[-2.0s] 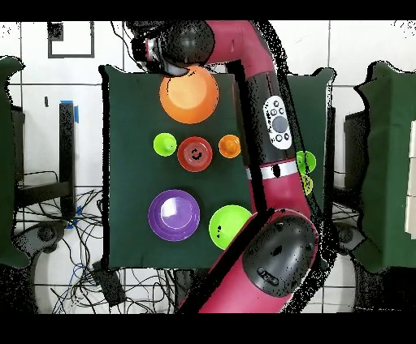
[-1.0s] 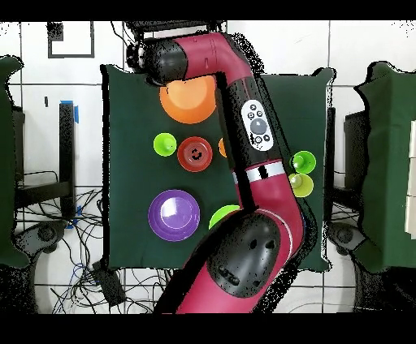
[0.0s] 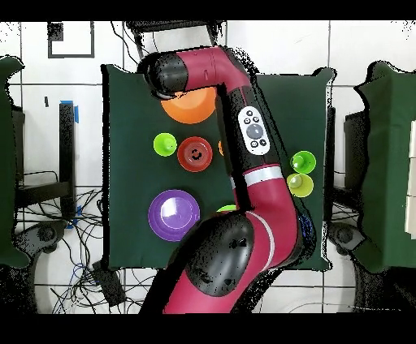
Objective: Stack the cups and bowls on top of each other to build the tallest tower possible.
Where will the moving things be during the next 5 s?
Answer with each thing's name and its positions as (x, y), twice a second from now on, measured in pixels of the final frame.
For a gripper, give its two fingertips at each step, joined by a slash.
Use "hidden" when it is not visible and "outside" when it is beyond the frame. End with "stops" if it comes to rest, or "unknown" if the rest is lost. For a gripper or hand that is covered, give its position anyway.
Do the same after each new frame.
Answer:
large orange bowl: (189, 94) (189, 94) (190, 94) (193, 95) (195, 96) stops
gripper: (163, 73)/(163, 73) (162, 73)/(162, 73) (158, 76)/(158, 76) (161, 82)/(161, 82) (162, 87)/(162, 87) (164, 86)/(164, 86) (165, 84)/(165, 84) (168, 76)/(168, 76) (170, 71)/(170, 71) (169, 80)/(169, 80) (166, 92)/(166, 92)

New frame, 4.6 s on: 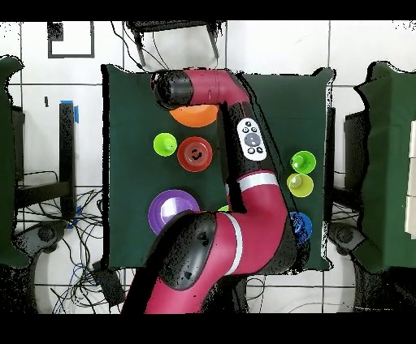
large orange bowl: (196, 97) (198, 98) (198, 98) (199, 98) (203, 97) (206, 99) (211, 102) stops
gripper: (168, 82)/(168, 82) (165, 95)/(165, 95) (166, 102)/(166, 102) (167, 100)/(167, 100) (171, 92)/(171, 92) (180, 83)/(180, 83) (186, 85)/(186, 85) (179, 88)/(179, 88) (168, 87)/(168, 87) (167, 91)/(181, 94) (176, 114)/(189, 117)

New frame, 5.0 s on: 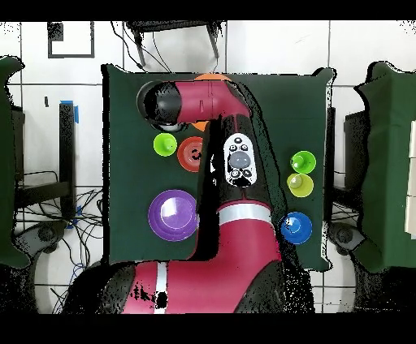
small red bowl: (195, 154) (195, 154) (195, 154) (195, 154) (195, 154) (195, 154) (194, 156) (191, 160) (187, 165) stops
gripper: (174, 109)/(187, 111) (183, 127)/(195, 132) (188, 116)/(199, 123) (190, 117)/(200, 124) (196, 127)/(206, 134) (198, 124)/(207, 132) (196, 128)/(205, 136) (195, 131)/(203, 139) (192, 139)/(200, 148) (188, 140)/(196, 149) (189, 136)/(198, 146)

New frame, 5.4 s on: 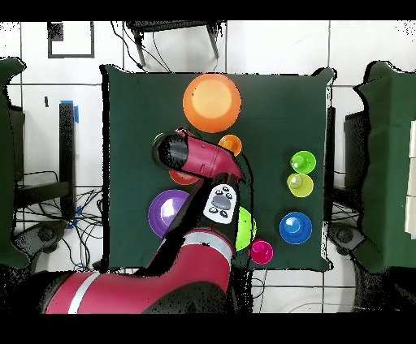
small red bowl: (185, 167) (185, 167) (186, 167) (191, 166) (196, 165) (196, 166) (197, 166) (202, 166) (204, 168) (201, 171) (194, 168)
gripper: (191, 137)/(199, 146) (189, 140)/(196, 150) (188, 145)/(195, 155) (192, 141)/(198, 151) (194, 141)/(199, 151) (194, 141)/(200, 152) (194, 149)/(196, 152) (198, 150)/(199, 151) (202, 152)/(202, 152) (199, 157)/(199, 157) (193, 153)/(193, 153)

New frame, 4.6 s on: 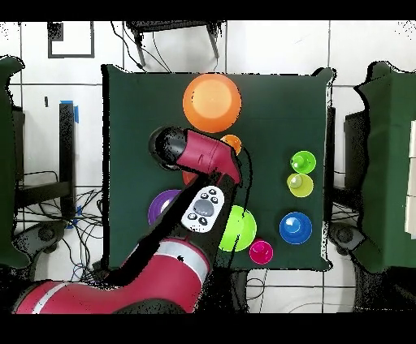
small red bowl: (201, 171) (192, 167) (181, 159) (173, 138) (169, 101) (169, 90) (175, 80) (184, 69) (195, 58) (199, 55) (198, 57)
gripper: (198, 157)/(198, 157) (191, 153)/(191, 153) (176, 140)/(176, 140) (162, 112)/(162, 112) (156, 82)/(156, 82) (153, 71)/(153, 71) (160, 65)/(160, 65) (170, 54)/(170, 54) (180, 40)/(180, 40) (184, 38)/(184, 38) (182, 41)/(182, 41)

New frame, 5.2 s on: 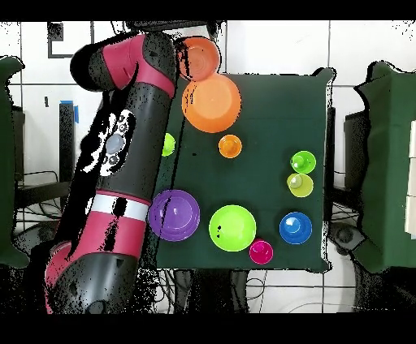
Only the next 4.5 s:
small red bowl: (198, 58) (196, 60) (199, 61) (207, 66) (215, 77) (218, 85) (220, 90) (219, 93) (216, 96) (216, 97)
gripper: (182, 42)/(182, 42) (181, 43)/(181, 43) (183, 44)/(183, 44) (193, 50)/(193, 50) (203, 62)/(203, 62) (207, 71)/(207, 71) (211, 75)/(211, 75) (209, 78)/(209, 78) (204, 81)/(204, 81) (203, 84)/(203, 84)

